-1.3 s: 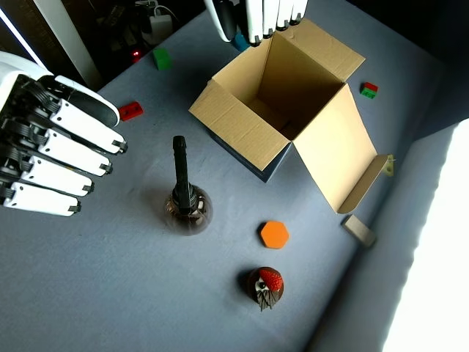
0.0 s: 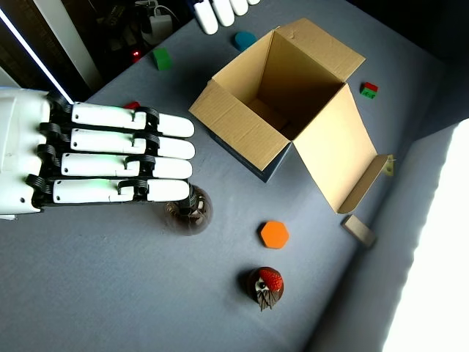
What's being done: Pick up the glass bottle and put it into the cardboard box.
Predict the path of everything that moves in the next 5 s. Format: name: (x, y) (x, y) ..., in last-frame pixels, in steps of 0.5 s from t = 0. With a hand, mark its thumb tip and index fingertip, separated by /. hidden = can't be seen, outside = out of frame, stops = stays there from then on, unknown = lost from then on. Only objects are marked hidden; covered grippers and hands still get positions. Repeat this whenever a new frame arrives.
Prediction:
glass spray bottle: (186, 197) (186, 197) (186, 197) (185, 197) (183, 196) (182, 195) (171, 192) (158, 188) (161, 134) (200, 68) (254, 62)
left robot hand: (132, 128)/(194, 128) (132, 147)/(206, 146) (142, 169)/(224, 168) (159, 185)/(243, 204) (162, 187)/(246, 210) (161, 186)/(245, 209) (157, 185)/(222, 205) (151, 182)/(193, 200) (153, 130)/(191, 148) (186, 50)/(235, 62) (255, 48)/(296, 54)
right robot hand: (150, 0)/(211, 34) (121, 25)/(189, 55) (104, 53)/(174, 81) (118, 74)/(183, 102) (135, 78)/(197, 99) (150, 78)/(209, 91) (151, 77)/(209, 90) (149, 76)/(207, 91) (147, 76)/(206, 92) (147, 76)/(206, 92) (142, 78)/(203, 93)

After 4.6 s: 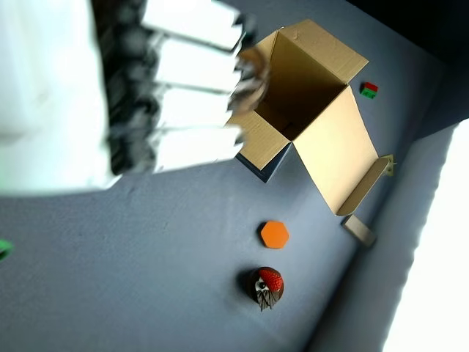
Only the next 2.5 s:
glass spray bottle: (209, 55) (265, 64) (283, 74) (277, 84) (271, 97) (267, 104)
left robot hand: (194, 33)/(245, 44) (270, 51)/(308, 57) (295, 61)/(328, 66) (286, 65)/(319, 73) (282, 59)/(335, 63) (227, 42)/(291, 31)
right robot hand: (147, 76)/(206, 92) (141, 79)/(203, 93) (139, 79)/(202, 94) (140, 79)/(202, 94) (140, 77)/(200, 95) (135, 64)/(194, 83)

